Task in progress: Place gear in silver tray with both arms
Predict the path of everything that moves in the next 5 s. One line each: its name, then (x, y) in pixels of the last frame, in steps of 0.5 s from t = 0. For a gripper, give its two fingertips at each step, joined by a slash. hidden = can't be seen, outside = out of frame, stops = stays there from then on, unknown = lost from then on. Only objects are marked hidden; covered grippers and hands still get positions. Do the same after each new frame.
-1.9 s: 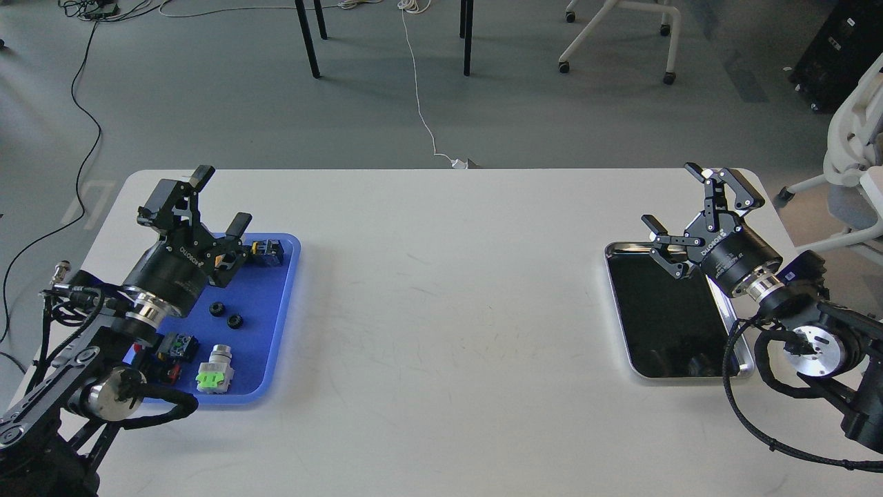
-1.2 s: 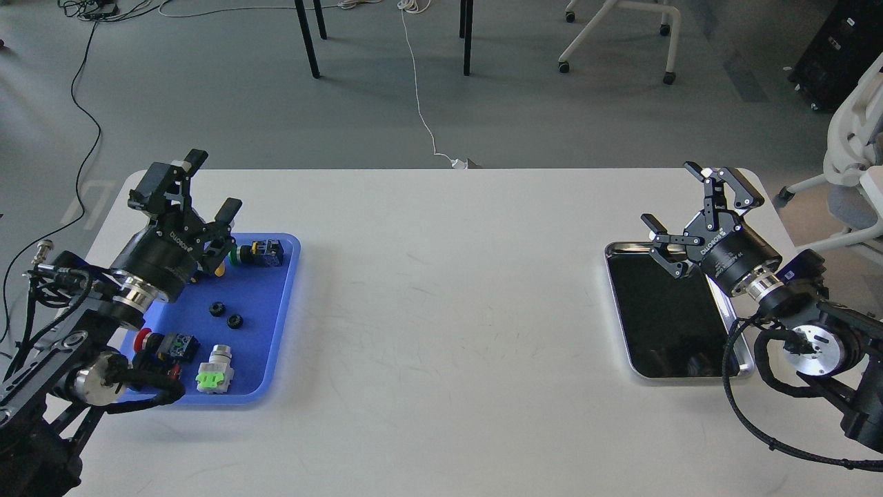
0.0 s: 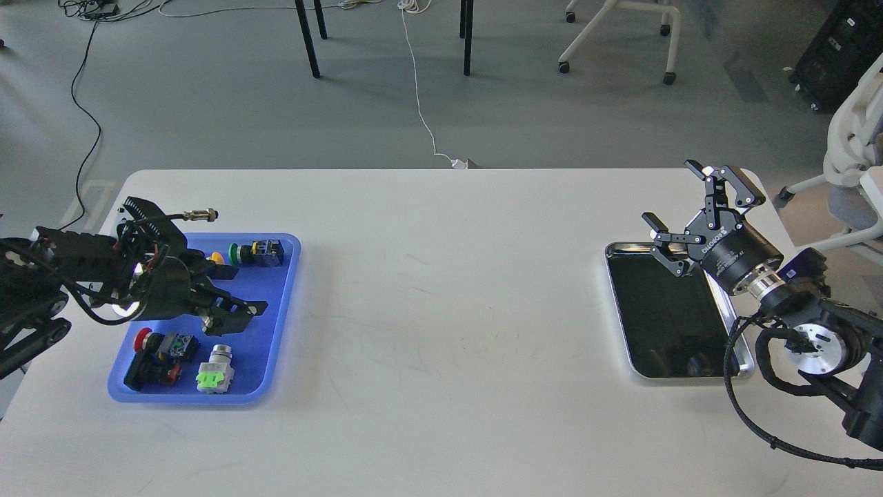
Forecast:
small black gear: hidden (235, 320) (235, 320) (235, 320) (235, 320) (235, 320) (235, 320) (232, 319) (248, 285) (345, 262) (445, 280)
robot's left gripper: (264, 306)/(238, 277) (255, 328)/(234, 306) (248, 325)/(231, 308) (242, 325)/(224, 309) (239, 325)/(225, 312) (238, 325)/(223, 312) (232, 328)/(226, 323) (233, 327)/(228, 322) (241, 287)/(236, 283) (351, 255)/(347, 248) (456, 282)/(454, 274)

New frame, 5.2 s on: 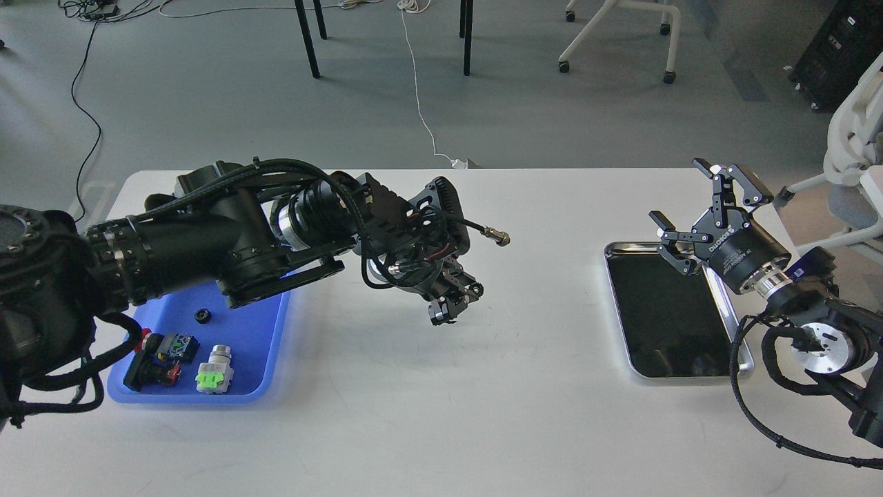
small black gear: (473, 291) (480, 316) (475, 329) stops
robot's left gripper: (477, 302)/(475, 294) (476, 325)/(475, 317) (471, 344)/(466, 317) (504, 333)/(493, 280) (465, 172)/(433, 179) (253, 148)/(268, 190) (207, 156)/(237, 199) (213, 151)/(244, 195) stops
robot's right gripper: (695, 162)/(655, 210) (700, 162)/(660, 210) (700, 163)/(660, 211) (699, 165)/(659, 213) (662, 149)/(643, 200) (562, 192)/(587, 212) (513, 302)/(542, 267) (473, 343)/(491, 298) (469, 349)/(478, 317) (468, 345)/(475, 321) (470, 346)/(476, 326)

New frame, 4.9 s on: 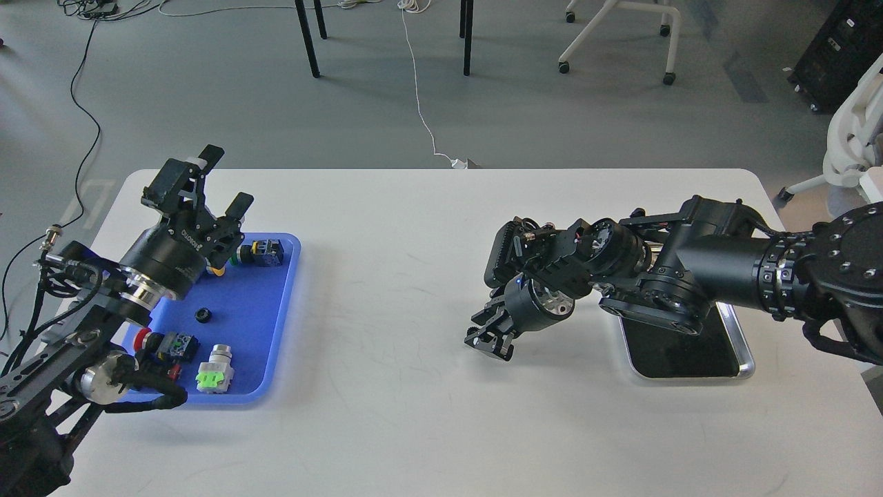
small black gear: (473, 334) (473, 334) (479, 321) (497, 280) hidden hidden (668, 295) stops
robot's left gripper: (214, 151)/(245, 194) (214, 150)/(245, 194) (214, 150)/(245, 194) (214, 149)/(245, 193) (217, 145)/(249, 189) (220, 143)/(252, 187) (218, 141)/(250, 186) (224, 143)/(255, 187) (317, 233)/(299, 247) (235, 306)/(201, 274) (226, 324)/(197, 297)
robot's right gripper: (472, 345)/(477, 325) (467, 347)/(473, 327) (468, 339)/(471, 331) (490, 290)/(493, 282) (645, 242)/(651, 235) (672, 290)/(678, 283) (653, 304)/(681, 275) (599, 182)/(635, 183) (621, 138)/(596, 191) (641, 148)/(609, 199) (641, 146)/(608, 197)

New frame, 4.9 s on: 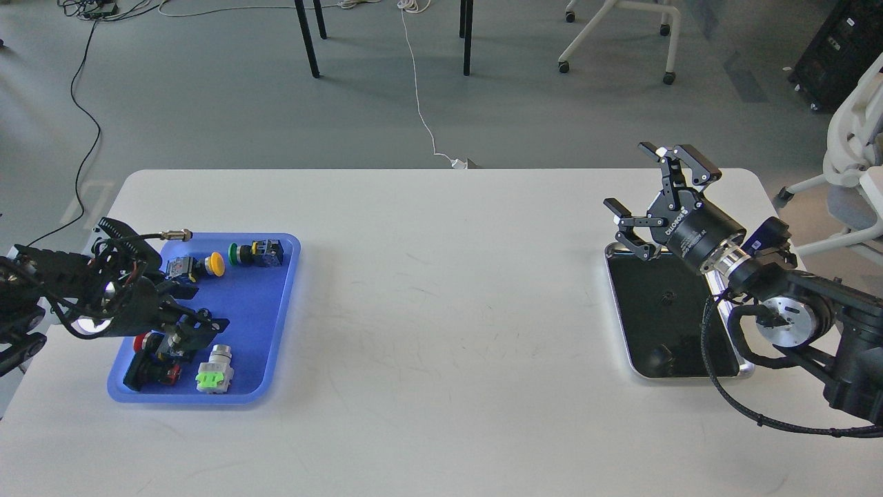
small black gear: (203, 315) (204, 315) (205, 316) (211, 309) (264, 277) (409, 269) (440, 304) (471, 338) (481, 352) stops
robot's left gripper: (225, 323)/(196, 295) (218, 322)/(201, 307) (216, 324)/(205, 314) (214, 317)/(209, 313) (275, 269)/(271, 264) (429, 281)/(427, 274) (467, 331)/(465, 323) (490, 358)/(486, 343) (490, 355)/(476, 310) (448, 198)/(416, 195) (242, 103)/(267, 151)
robot's right gripper: (641, 147)/(609, 197) (640, 147)/(608, 198) (640, 147)/(608, 198) (640, 146)/(608, 197) (642, 142)/(609, 193) (658, 136)/(625, 188) (665, 134)/(631, 186) (664, 135)/(630, 186) (663, 135)/(629, 187) (620, 153)/(601, 205) (525, 214)/(554, 231)

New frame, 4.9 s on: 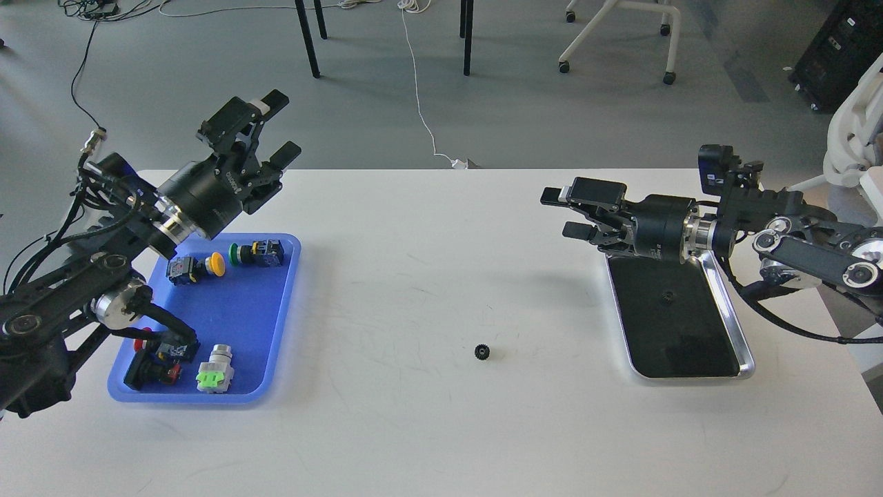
small black gear: (481, 352) hidden hidden (481, 352) (481, 352) (481, 352) (482, 351) (485, 318) (513, 272) hidden (676, 323)
robot's left gripper: (265, 99)/(285, 147) (208, 91)/(242, 140) (212, 94)/(247, 143) (214, 95)/(250, 144) (218, 98)/(253, 146) (218, 98)/(253, 146) (219, 98)/(254, 147) (219, 98)/(254, 147) (227, 101)/(262, 149) (244, 105)/(279, 153) (244, 105)/(279, 153)
robot's right gripper: (539, 201)/(562, 228) (476, 299)/(503, 262) (461, 368)/(473, 318) (474, 377)/(483, 337) (472, 372)/(479, 337) (478, 372)/(484, 344) (479, 366)/(482, 350) (476, 358)/(479, 345) (568, 267)/(574, 256) (688, 327)/(695, 317) (666, 331)/(695, 295)

